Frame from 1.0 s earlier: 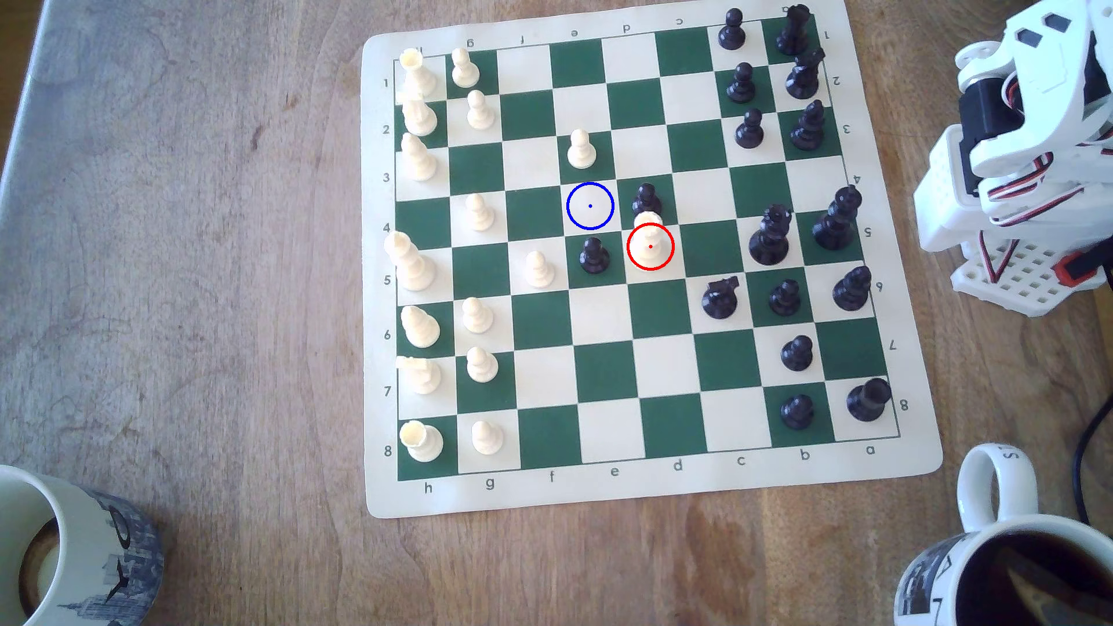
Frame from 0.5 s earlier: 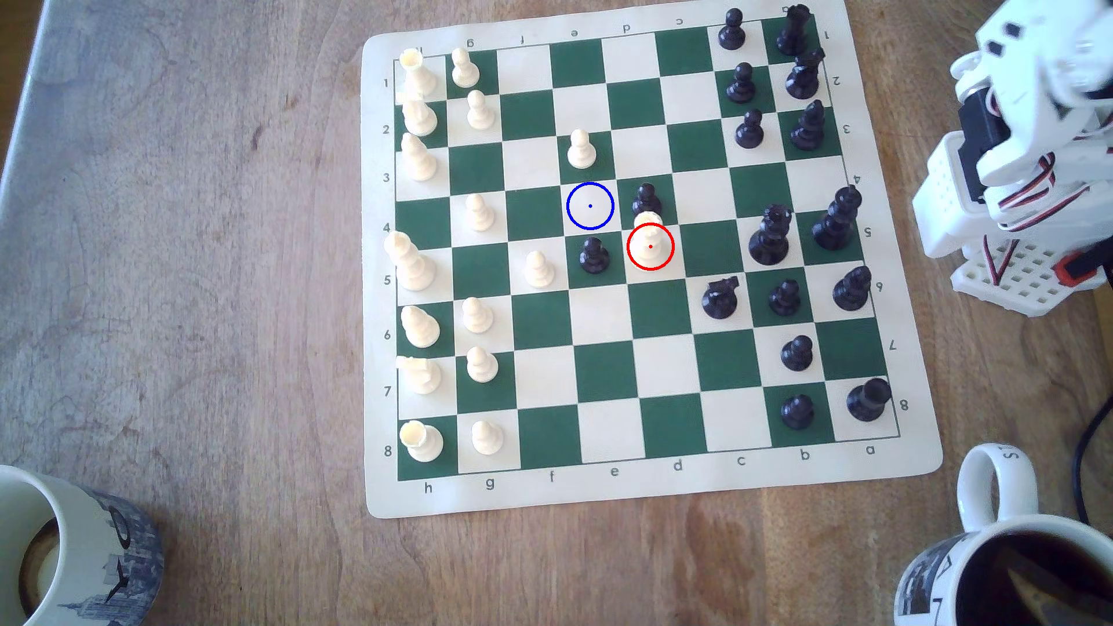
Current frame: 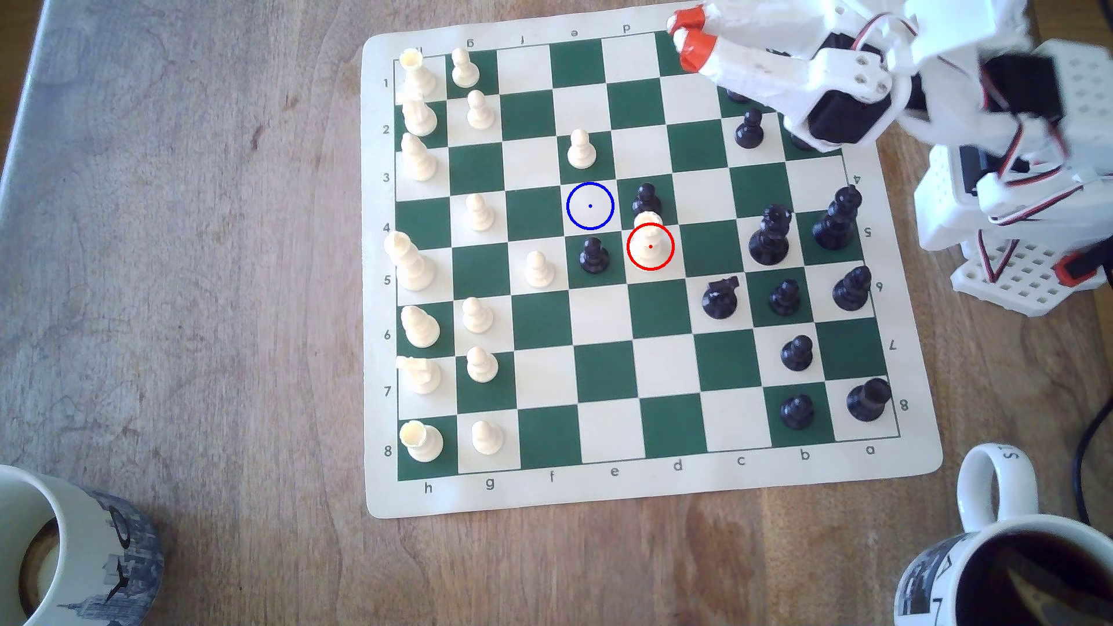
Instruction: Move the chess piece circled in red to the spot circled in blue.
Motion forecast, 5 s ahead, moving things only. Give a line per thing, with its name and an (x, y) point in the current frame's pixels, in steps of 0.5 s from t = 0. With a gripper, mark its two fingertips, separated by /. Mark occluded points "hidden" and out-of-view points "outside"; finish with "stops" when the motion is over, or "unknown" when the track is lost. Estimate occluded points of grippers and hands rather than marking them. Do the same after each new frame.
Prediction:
white chess piece: (650, 240) (650, 240) (650, 240) (650, 240) (650, 240) (650, 240) (650, 240) (650, 240) (650, 240) (633, 209) (591, 193)
gripper: (689, 29)/(688, 30) (694, 117)/(695, 118) (693, 175)/(714, 182) (662, 203)/(695, 209) (642, 226)/(674, 229) (636, 235)/(668, 237) (625, 238)/(652, 240) (626, 234)/(645, 235) (628, 237)/(643, 238) (614, 211)/(630, 213) (569, 177)/(584, 180)

